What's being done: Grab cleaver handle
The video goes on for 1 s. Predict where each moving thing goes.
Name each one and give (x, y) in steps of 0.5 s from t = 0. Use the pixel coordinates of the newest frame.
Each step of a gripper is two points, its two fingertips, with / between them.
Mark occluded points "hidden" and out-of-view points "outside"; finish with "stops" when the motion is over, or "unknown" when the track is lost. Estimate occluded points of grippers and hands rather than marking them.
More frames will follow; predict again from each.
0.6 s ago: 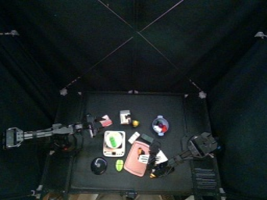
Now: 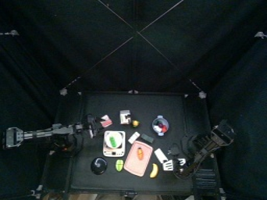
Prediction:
robot's left gripper: (106, 120)/(108, 129) (106, 123)/(107, 132) (107, 126)/(107, 136)
robot's right gripper: (162, 161)/(170, 160) (166, 168)/(174, 165) (168, 167)/(174, 164)

